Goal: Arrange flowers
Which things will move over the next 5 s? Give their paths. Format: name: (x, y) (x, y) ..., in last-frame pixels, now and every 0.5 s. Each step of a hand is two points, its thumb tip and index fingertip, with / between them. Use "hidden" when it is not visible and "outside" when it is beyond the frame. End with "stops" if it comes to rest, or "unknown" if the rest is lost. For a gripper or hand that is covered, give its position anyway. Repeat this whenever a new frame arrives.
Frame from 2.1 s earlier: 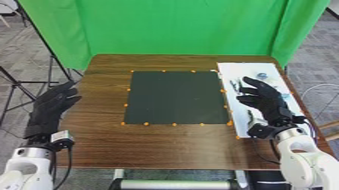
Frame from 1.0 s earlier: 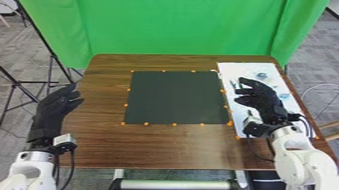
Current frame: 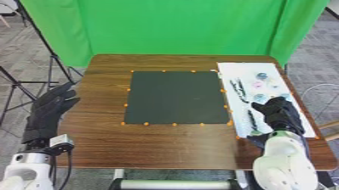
left hand: (79, 99)/(71, 83) (80, 98)/(72, 82) (81, 98)/(72, 82) (81, 98)/(73, 82) (80, 98)/(72, 82) (78, 97)/(69, 81) (76, 97)/(67, 81) (75, 97)/(65, 81) (73, 96)/(63, 80) (69, 96)/(59, 80) (63, 99)/(53, 83)
right hand: (252, 105)/(267, 103) (249, 111)/(264, 108) (246, 118)/(262, 113) (244, 121)/(260, 115) (244, 122)/(258, 115) (245, 124)/(255, 116) (246, 124)/(254, 117) (248, 124)/(255, 117) (248, 120)/(254, 113) (243, 108)/(249, 101) (186, 93)/(191, 87)

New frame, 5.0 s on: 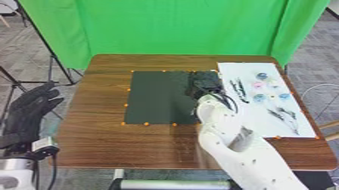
left hand: (63, 99)/(53, 83) (80, 91)/(71, 74) (94, 84)/(86, 68) (93, 86)/(85, 70) (91, 87)/(84, 71) (84, 91)/(77, 75) (69, 99)/(60, 83) (74, 98)/(65, 82) (77, 97)/(69, 80) stops
right hand: (186, 93)/(191, 87) (170, 103)/(174, 96) (156, 111)/(158, 104) (152, 112)/(154, 105) (147, 113)/(150, 103) (146, 101)/(156, 90) (190, 71)/(205, 60) (261, 89)/(277, 83) (284, 107)/(302, 101) (291, 117)/(308, 109) (284, 122)/(298, 113)

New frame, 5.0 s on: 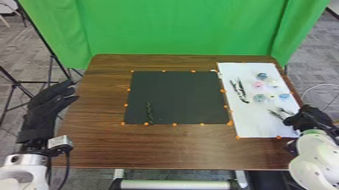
branching leafy green sprig: (284, 118) (284, 118) (284, 117) (291, 118) (284, 99) (237, 93) (182, 93) (174, 109) (172, 108) stops
left hand: (79, 97)/(71, 80) (80, 97)/(73, 80) (81, 98)/(73, 81) (81, 98)/(73, 82) (78, 98)/(71, 82) (79, 97)/(72, 80) (81, 94)/(74, 78) (88, 95)/(82, 79) (90, 94)/(83, 78) (88, 96)/(82, 79) (86, 98)/(79, 81)
right hand: (284, 122)/(298, 113) (286, 125)/(297, 118) (281, 125)/(291, 118) (288, 125)/(294, 119) (282, 106)/(289, 101) (237, 100)/(243, 94) (184, 99)/(189, 92) (177, 114)/(179, 107) (173, 115)/(175, 107) (172, 114)/(174, 105) (171, 108)/(177, 97)

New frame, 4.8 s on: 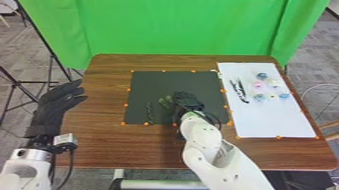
forked dark green sprig: (239, 90) (239, 90) hidden (239, 90) (241, 90) (243, 89) (244, 90) (242, 85) (237, 73) (219, 84) (204, 102)
left hand: (87, 97)/(81, 80) (84, 99)/(78, 82) (89, 97)/(83, 80) (92, 97)/(86, 80) (93, 97)/(87, 80) (94, 97)/(87, 81) (93, 97)/(87, 81) (92, 99)/(86, 83) (90, 100)/(84, 83) (87, 101)/(81, 84) (87, 100)/(81, 83)
right hand: (172, 113)/(174, 102) (170, 101)/(182, 89) (216, 89)/(226, 80) (229, 93)/(238, 85) (236, 94)/(243, 86) (238, 93)/(243, 86) (238, 93)/(244, 86) (236, 88)/(241, 82) (230, 78)/(236, 71) (211, 91)/(217, 84) (201, 107)/(205, 100)

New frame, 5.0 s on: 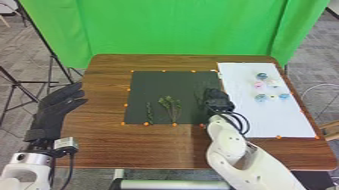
forked dark green sprig: (204, 102) (199, 110) stops
light blue flower head: (261, 98) (261, 98) (261, 98) (261, 98) hidden hidden hidden hidden hidden hidden (188, 87)
left hand: (87, 100)/(81, 83) (87, 100)/(81, 84) (86, 102)/(81, 85) (87, 103)/(81, 87) (89, 104)/(84, 88) (93, 104)/(87, 88) (96, 103)/(90, 88) (96, 102)/(90, 85) (94, 102)/(89, 85) (87, 102)/(82, 85) (77, 107)/(71, 90)
right hand: (201, 107)/(205, 100) (196, 114)/(200, 107) (195, 111)/(202, 103) (199, 103)/(209, 95) (231, 94)/(236, 86) (246, 94)/(251, 86) (253, 97)/(258, 89) (255, 100)/(261, 94) (256, 101)/(260, 95) (244, 98)/(248, 91) (198, 90)/(198, 82)

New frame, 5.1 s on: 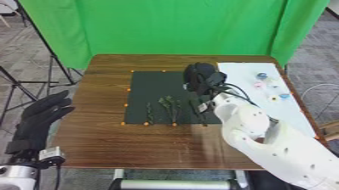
light blue flower head: (188, 87) (129, 94) hidden hidden hidden hidden hidden (141, 118) (141, 118) (141, 118) hidden
left hand: (75, 108)/(68, 91) (77, 116)/(72, 101) (84, 106)/(78, 89) (90, 97)/(83, 80) (93, 95)/(87, 78) (94, 96)/(88, 80) (95, 96)/(90, 80) (94, 97)/(88, 82) (89, 102)/(83, 86) (84, 106)/(78, 91) (83, 106)/(76, 91)
right hand: (187, 88)/(186, 80) (129, 97)/(126, 88) (135, 105)/(132, 97) (140, 111)/(137, 103) (139, 111)/(136, 103) (139, 111)/(136, 102) (139, 111)/(135, 101) (137, 113)/(135, 100) (135, 119)/(136, 105) (132, 125)/(137, 109) (128, 133)/(134, 116)

